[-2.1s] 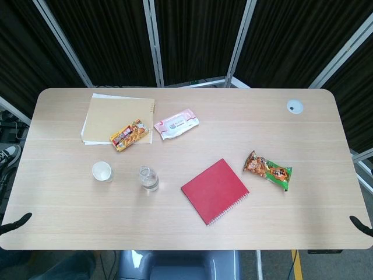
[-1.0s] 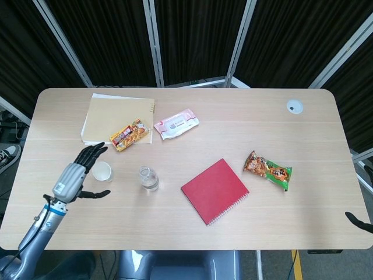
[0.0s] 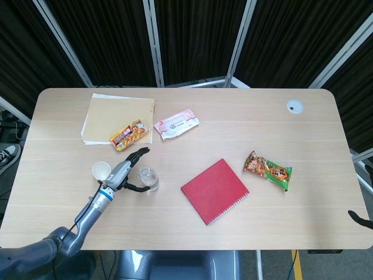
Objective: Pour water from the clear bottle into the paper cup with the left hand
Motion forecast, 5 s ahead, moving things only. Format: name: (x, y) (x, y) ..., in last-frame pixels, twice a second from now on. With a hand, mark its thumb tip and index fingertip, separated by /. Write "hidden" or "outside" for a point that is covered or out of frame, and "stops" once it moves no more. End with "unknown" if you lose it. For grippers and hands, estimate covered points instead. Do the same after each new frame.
clear plastic bottle: (149, 178) (149, 178) (149, 178) (146, 172) (129, 151) (83, 138) (58, 146) (63, 154) (66, 156) stops
left robot hand: (150, 188)/(149, 150) (157, 189)/(157, 156) (159, 187)/(159, 173) (157, 179)/(157, 168) (142, 159)/(142, 147) (96, 146)/(95, 134) (71, 155)/(67, 136) (73, 164)/(76, 147) (71, 165)/(78, 149) (69, 164)/(76, 149) (69, 163)/(76, 148)
right robot hand: (349, 211)/(365, 165) (349, 212)/(365, 166) (346, 213)/(360, 167) (346, 214)/(360, 168) (347, 215)/(361, 169) (344, 216)/(357, 170) (343, 216)/(355, 170) stops

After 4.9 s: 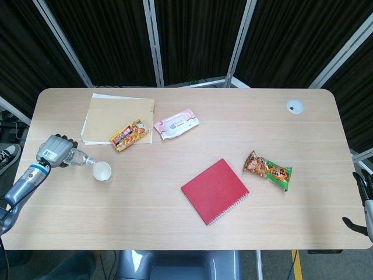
clear plastic bottle: (66, 154) (67, 154) (68, 153) (67, 153) (75, 151) (97, 146) (132, 152) (154, 162) (154, 170) (153, 174) (154, 174)
left robot hand: (69, 163)/(76, 148) (68, 162)/(76, 146) (67, 160)/(76, 145) (68, 160)/(76, 145) (80, 159)/(86, 144) (108, 154)/(110, 141) (145, 159)/(145, 149) (165, 168)/(165, 159) (165, 176)/(164, 166) (164, 184)/(166, 156) (157, 187)/(156, 148)

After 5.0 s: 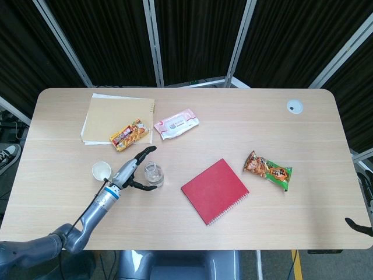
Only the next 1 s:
left robot hand: (157, 187)/(156, 148) (119, 179)/(117, 138) (57, 194)/(48, 151)
right robot hand: (345, 219)/(357, 173) (346, 219)/(359, 172) (349, 213)/(366, 167)

